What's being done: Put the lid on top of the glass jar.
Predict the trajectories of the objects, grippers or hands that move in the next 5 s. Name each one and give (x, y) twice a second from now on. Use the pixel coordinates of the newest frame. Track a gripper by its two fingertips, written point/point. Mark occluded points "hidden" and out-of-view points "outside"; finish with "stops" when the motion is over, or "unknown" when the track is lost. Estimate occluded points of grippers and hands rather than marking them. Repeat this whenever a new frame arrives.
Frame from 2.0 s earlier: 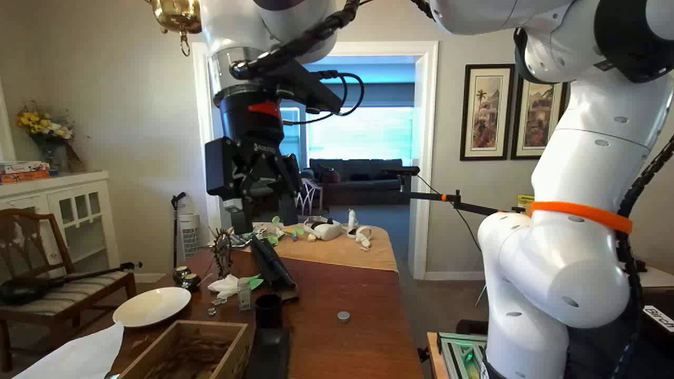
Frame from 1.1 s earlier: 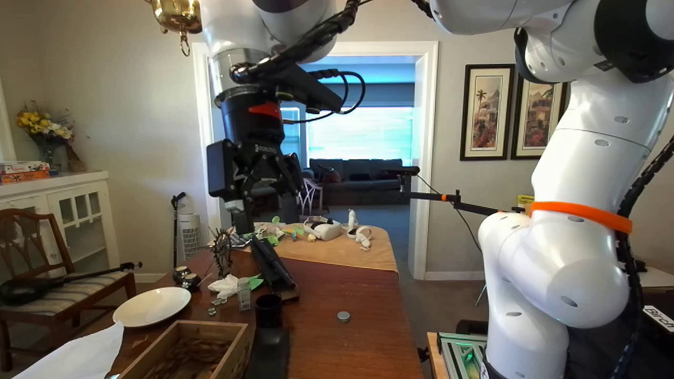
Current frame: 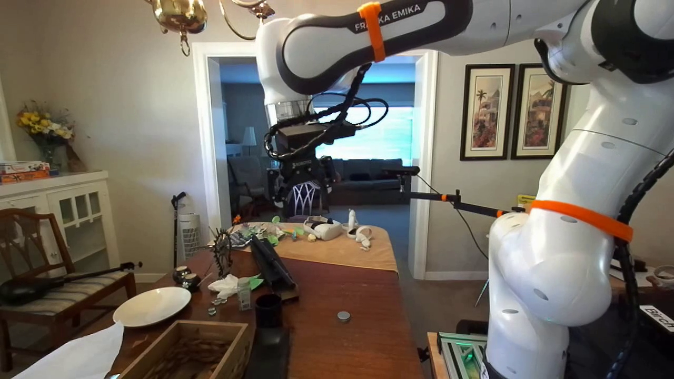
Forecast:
gripper: (325, 205)/(289, 217) (328, 207)/(292, 219) (340, 221)/(304, 237) (332, 228)/(296, 242) (343, 229)/(310, 241) (351, 234)/(321, 246) (351, 235)/(322, 247) (361, 246)/(331, 256) (375, 255)/(347, 262) (379, 258)/(352, 265) (372, 266)/(344, 271)

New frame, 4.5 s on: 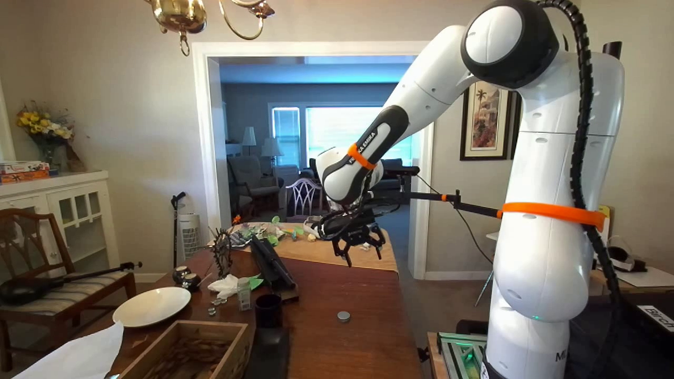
gripper: (379, 258)/(352, 265) (371, 266)/(344, 272) (372, 273)/(346, 279) (371, 270)/(346, 278) (361, 271)/(343, 281) (364, 277)/(350, 286) (372, 281)/(358, 292) (368, 283)/(353, 293) (368, 283)/(353, 293) (372, 290)/(356, 301) (368, 298)/(354, 309)

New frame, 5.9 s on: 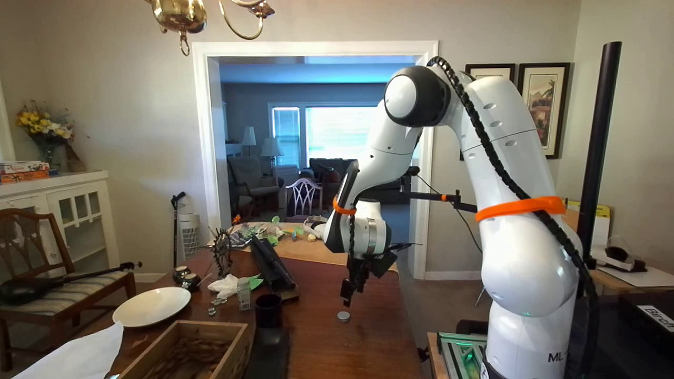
small silver lid: (343, 316) (343, 316) (343, 316) (343, 316) (342, 315) (339, 313) (326, 306) (304, 297) (289, 292) (286, 286) (281, 282)
gripper: (359, 292)/(348, 306) (361, 301)/(350, 315) (359, 304)/(348, 319) (351, 308)/(339, 322) (349, 311)/(341, 322) (346, 311)/(340, 318) (329, 300)/(322, 307) (307, 295)/(299, 302) (296, 289)/(287, 295) (294, 283)/(286, 289) (284, 276)/(275, 282)

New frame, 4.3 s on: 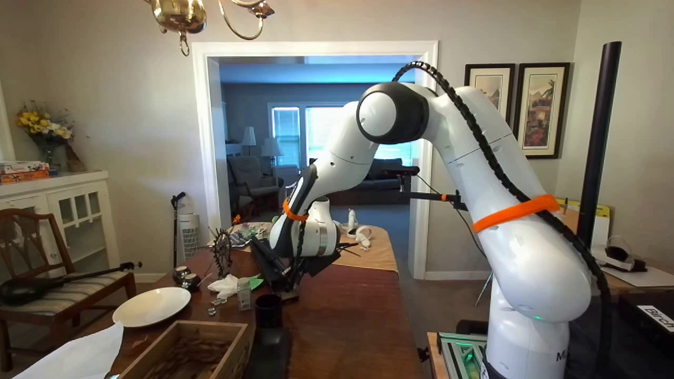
small silver lid: (289, 287) (282, 282) (280, 282) (278, 281) (276, 280) (261, 281) (251, 280) (244, 279) (241, 280) stops
gripper: (296, 284)/(287, 291) (288, 278)/(279, 284) (284, 276)/(275, 282) (284, 276)/(275, 282) (282, 275)/(273, 281) (273, 277)/(263, 282) (261, 274)/(251, 279) (253, 277)/(243, 282) (249, 277)/(239, 282) (246, 279)/(236, 284) (244, 279)/(234, 285)

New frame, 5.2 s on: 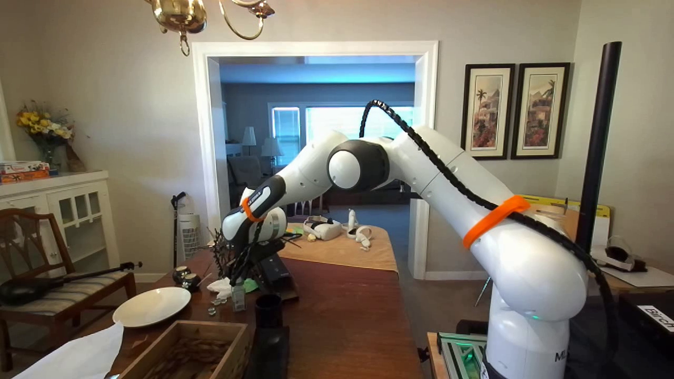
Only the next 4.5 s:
gripper: (243, 279)/(234, 285) (243, 278)/(234, 285) (244, 278)/(235, 285) (244, 279)/(236, 285) (250, 282)/(236, 292) (253, 282)/(236, 295) (252, 270)/(235, 283) (271, 267)/(256, 277) (286, 262)/(274, 272) (289, 260)/(277, 270)

